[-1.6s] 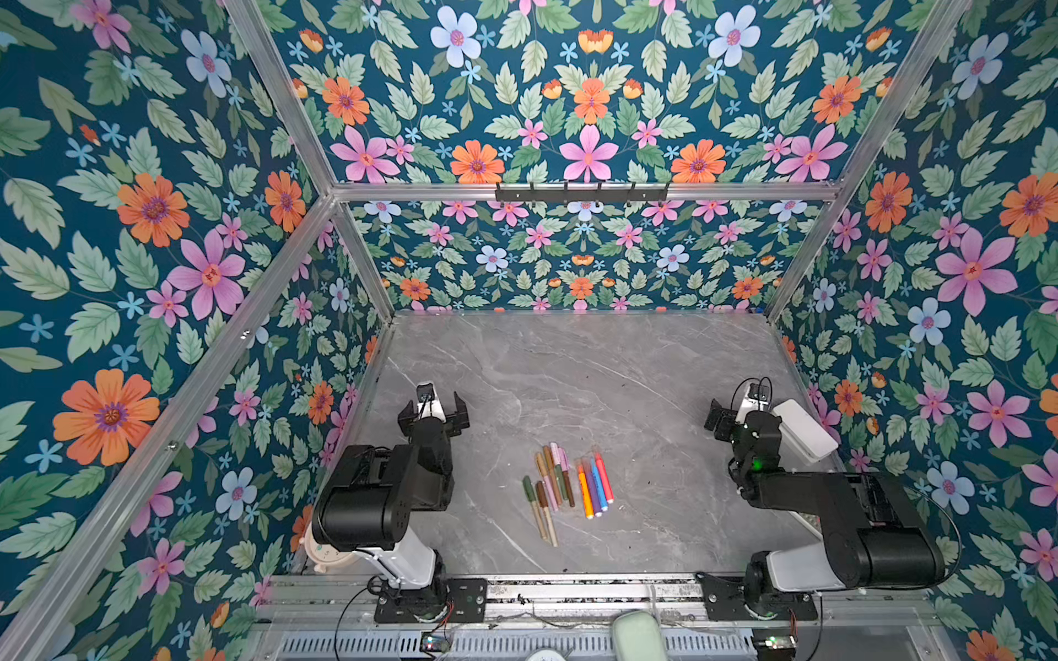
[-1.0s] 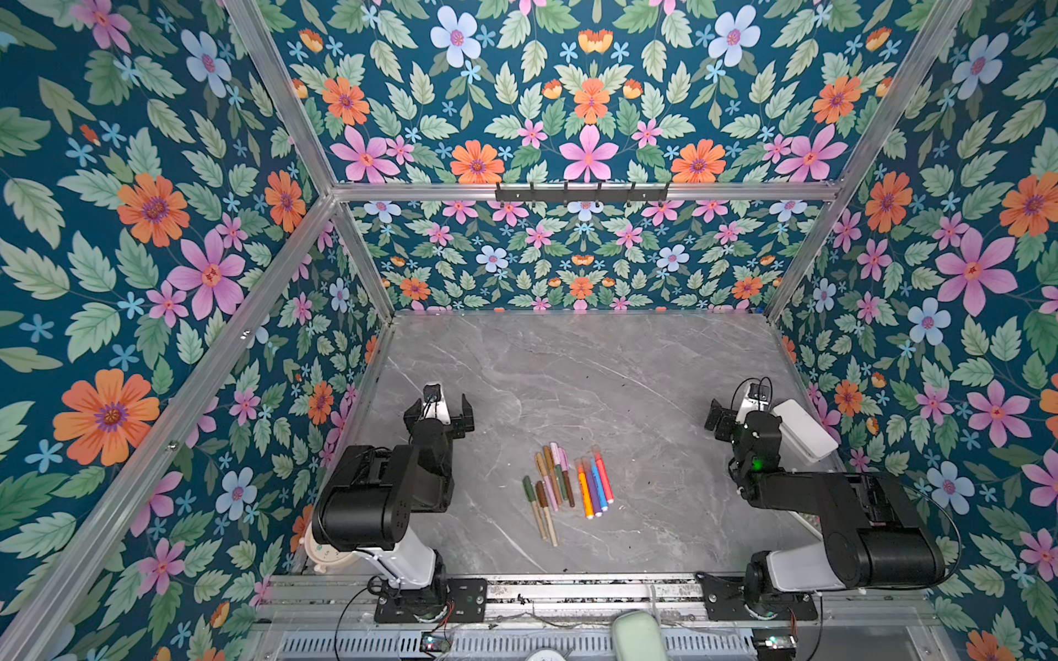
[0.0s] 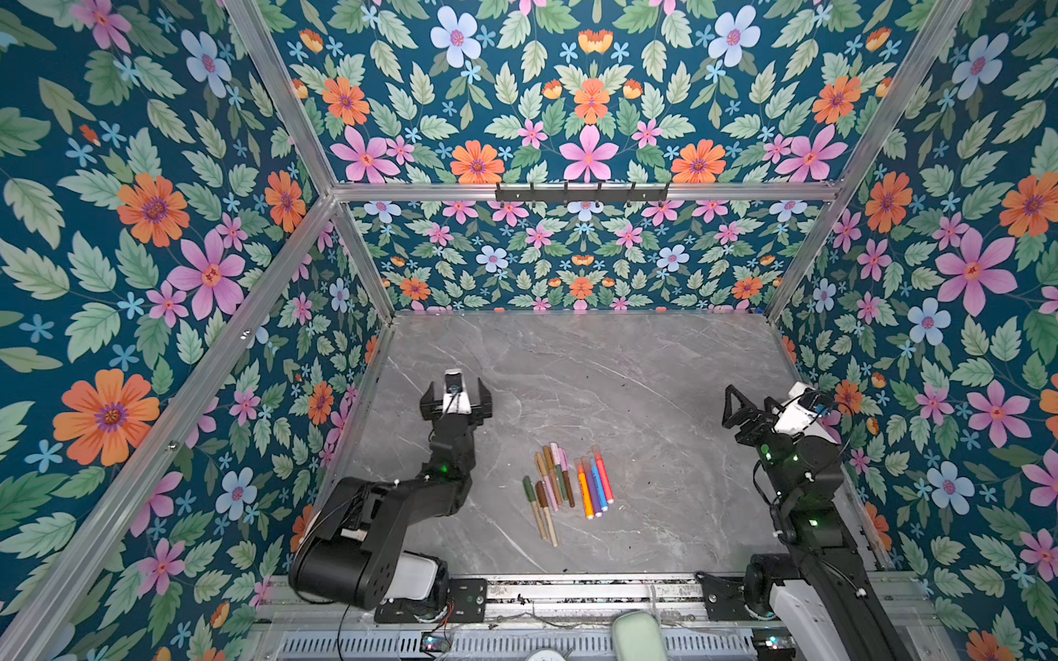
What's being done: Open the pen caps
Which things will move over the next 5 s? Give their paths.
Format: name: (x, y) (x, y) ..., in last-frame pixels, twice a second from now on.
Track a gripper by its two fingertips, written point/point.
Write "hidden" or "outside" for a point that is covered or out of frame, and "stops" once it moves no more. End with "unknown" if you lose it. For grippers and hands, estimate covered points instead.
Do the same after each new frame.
red marker: (603, 478) (603, 478) (603, 478) (603, 478) (603, 478) hidden hidden (669, 461) (668, 464) (630, 457) (631, 456)
translucent red pen cap: (598, 456) (598, 456) (598, 456) (598, 456) (598, 456) hidden hidden (668, 436) (669, 435) (627, 431) (628, 430)
robot's left gripper: (438, 382)/(480, 379) (475, 398)/(518, 399) (480, 392)/(523, 392) (481, 396)/(523, 394) (479, 398)/(521, 395) (492, 394)/(533, 394) (529, 394)/(570, 402) (618, 404)/(662, 425) (600, 396)/(630, 396) (621, 414)/(637, 415) (630, 420)/(634, 420)
robot's right gripper: (726, 389)/(761, 400) (613, 461)/(650, 455) (612, 484)/(629, 480) (608, 492)/(624, 488) (610, 491)/(626, 487) (614, 490)/(619, 489) (650, 459)/(654, 459) (669, 486)/(673, 485) (666, 487)/(669, 487) (624, 468)/(627, 467) (628, 470)/(631, 469)

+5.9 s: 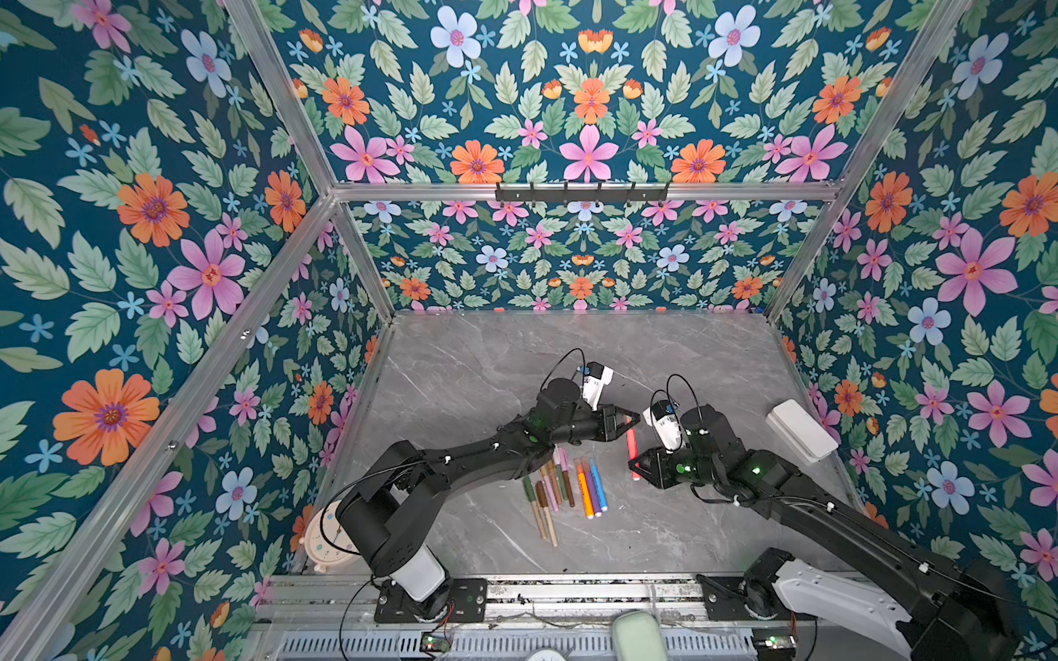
red marker: (633, 453) (628, 448) (626, 451) (630, 471) (637, 470) (645, 469) (663, 437) (662, 399) (660, 396) hidden (660, 397)
translucent red pen cap: (630, 428) (625, 417) (618, 382) (613, 354) hidden hidden hidden hidden hidden hidden hidden
robot's left gripper: (637, 418)/(639, 418) (630, 413)/(632, 413) (623, 389)/(625, 388) (582, 350)/(585, 349) (529, 397)/(533, 397) (520, 403)/(527, 403) (512, 398)/(528, 398) (503, 401)/(522, 401) (509, 396)/(528, 396) (504, 401)/(523, 401) (526, 381)/(543, 377)
robot's right gripper: (628, 465)/(635, 463) (625, 464)/(628, 463) (623, 449)/(626, 448) (634, 488)/(637, 487) (642, 488)/(646, 487) (646, 487)/(649, 487) (661, 453)/(665, 453) (661, 402)/(665, 403) (653, 405)/(669, 406) (655, 398)/(676, 400) (599, 480)/(618, 475)

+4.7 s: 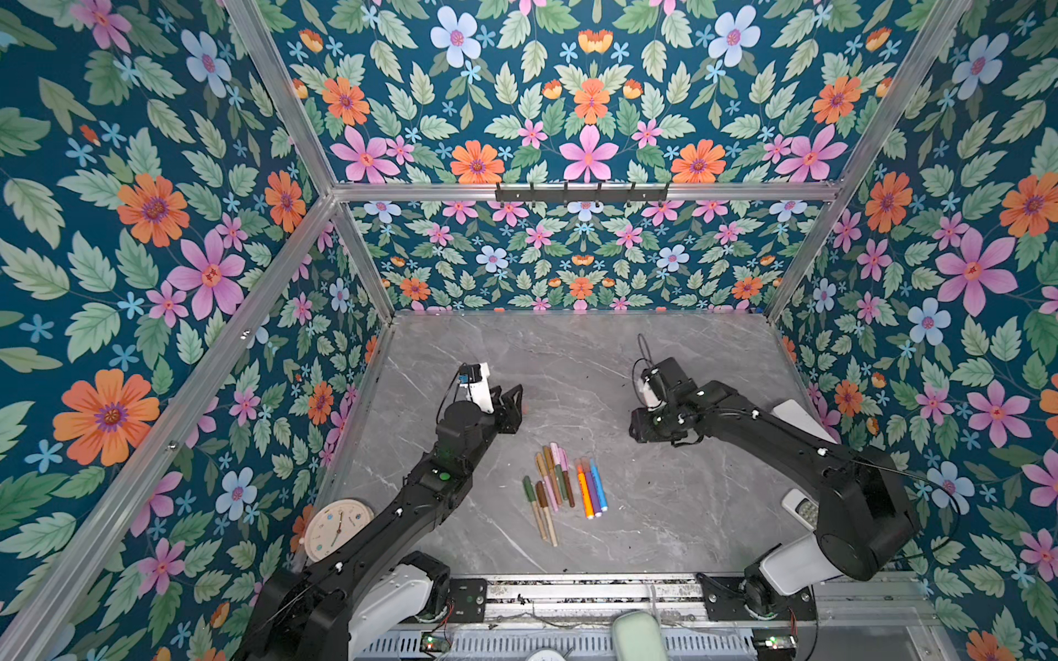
blue marker: (597, 484) (597, 484) (597, 484) (597, 484) hidden hidden hidden (637, 420) (626, 456) (626, 445) (624, 436)
translucent blue pen cap: (592, 463) (592, 463) (592, 463) hidden hidden hidden hidden (630, 395) (617, 430) (617, 420) (617, 411)
robot's left gripper: (503, 387)/(521, 387) (534, 408)/(551, 404) (538, 405)/(555, 402) (528, 402)/(545, 400) (528, 407)/(546, 406) (530, 416)/(550, 414) (580, 400)/(597, 395) (606, 365)/(621, 362) (596, 410)/(611, 408) (608, 390)/(623, 388) (613, 403)/(622, 401)
robot's right gripper: (629, 434)/(648, 433) (598, 486)/(615, 480) (598, 492)/(608, 489) (596, 495)/(607, 491) (604, 498)/(616, 493) (614, 498)/(618, 496) (643, 464)/(647, 464) (639, 431)/(642, 431) (627, 479)/(631, 478) (617, 457)/(621, 456) (626, 448)/(629, 447)

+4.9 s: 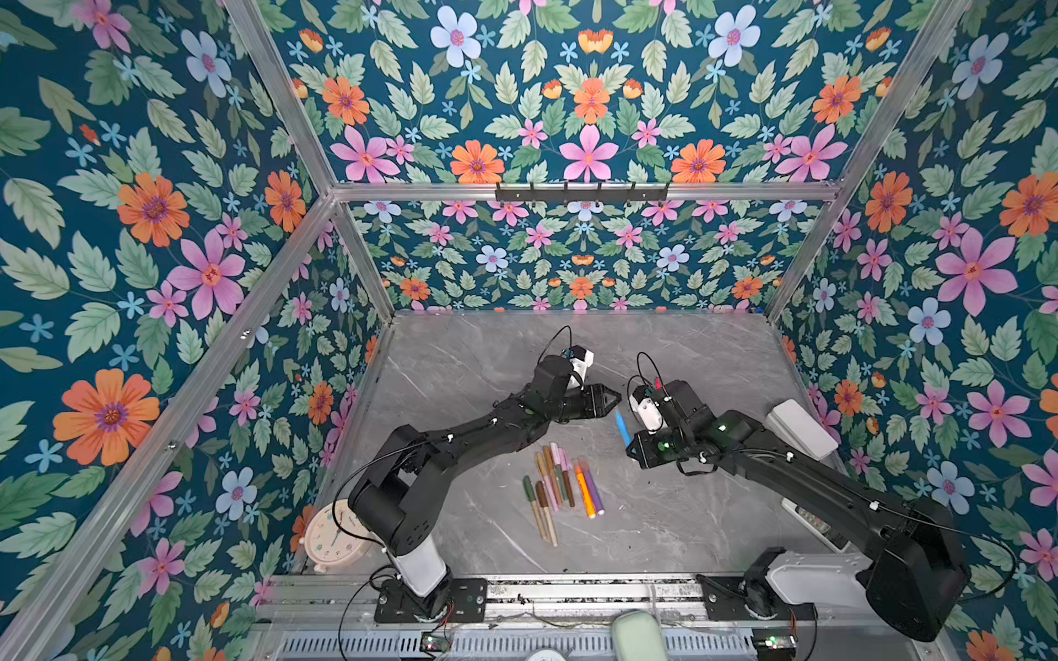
translucent blue pen cap: (617, 411) (617, 409) (618, 408) (620, 406) (618, 404) (619, 402) (621, 403) (623, 403) (595, 366) (575, 340) hidden
robot's left gripper: (608, 400)/(620, 398) (614, 407)/(620, 405) (619, 405)/(622, 404) (622, 402)/(623, 401) (617, 402)/(622, 400) (623, 399)/(624, 398) (622, 403)/(628, 401) (624, 404)/(626, 403) (606, 384)/(607, 383) (563, 348)/(565, 347) (500, 411)/(504, 410)
robot's right gripper: (628, 452)/(631, 451) (623, 450)/(626, 449) (624, 452)/(627, 452) (618, 448)/(623, 447) (616, 448)/(620, 447) (616, 450)/(621, 449) (619, 448)/(624, 447) (620, 449)/(624, 448) (606, 438)/(610, 437) (611, 470)/(615, 469) (611, 472)/(615, 471)

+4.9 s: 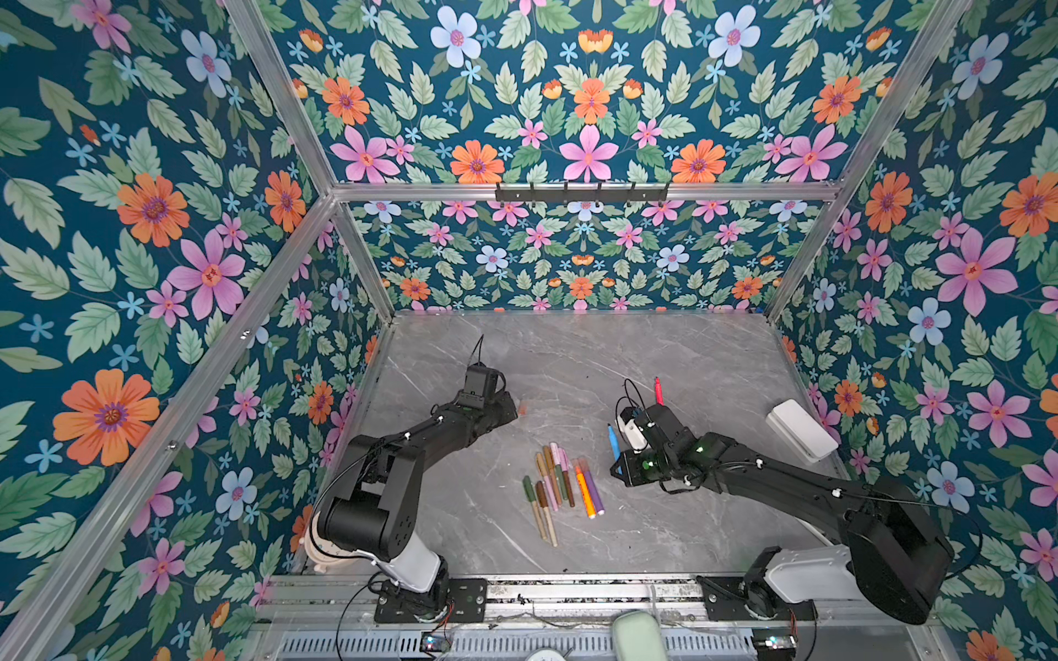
blue marker: (617, 451) (622, 451) (622, 451) (622, 451) (620, 448) (678, 404) (684, 394) (671, 397) (665, 395) hidden (665, 395)
robot's left gripper: (505, 410)/(508, 409) (505, 403)/(508, 402) (514, 404)/(517, 403) (510, 408)/(519, 405) (507, 406)/(518, 403) (497, 405)/(508, 403) (490, 393)/(501, 392) stops
robot's right gripper: (612, 472)/(616, 471) (615, 473)/(620, 472) (616, 472)/(621, 472) (617, 474)/(621, 473) (615, 470)/(620, 470) (680, 412)/(684, 415) (675, 408)/(679, 410) (663, 403)/(675, 410) (659, 398)/(674, 408) (614, 437)/(632, 435) (593, 489)/(608, 483)

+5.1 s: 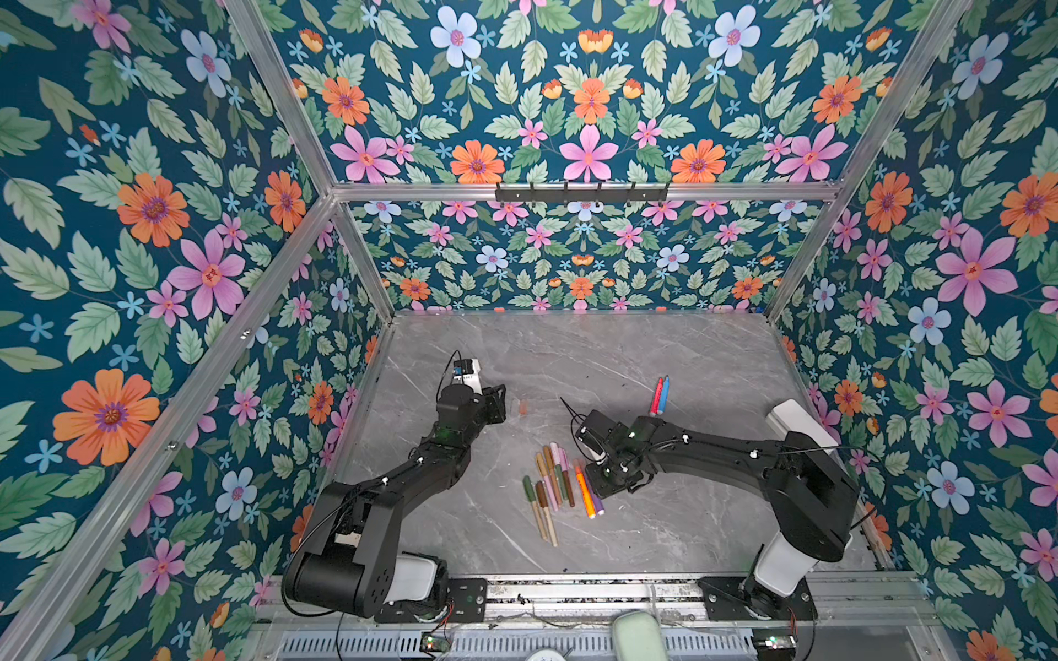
purple marker: (592, 487) (595, 486) (598, 484) (598, 484) (612, 430) stops
translucent purple pen cap: (584, 464) hidden hidden hidden (603, 408) (602, 407) (601, 406) (604, 405) (605, 404) (604, 396) (603, 390)
robot's left gripper: (492, 389)/(504, 388) (492, 390)/(504, 389) (493, 391)/(505, 389) (496, 391)/(508, 389) (541, 391)/(552, 389) (582, 390)/(590, 389) (598, 396)/(603, 396) (608, 399)/(610, 399) (610, 401)/(612, 401) (611, 399)/(613, 399) (601, 380)/(603, 379)
robot's right gripper: (594, 491)/(608, 485) (594, 500)/(607, 494) (600, 498)/(610, 494) (611, 493)/(617, 490) (624, 460)/(629, 459) (608, 443)/(613, 442) (605, 446)/(610, 444) (606, 446)/(611, 445) (604, 445)/(614, 443) (606, 446)/(609, 445) (598, 433)/(602, 432)

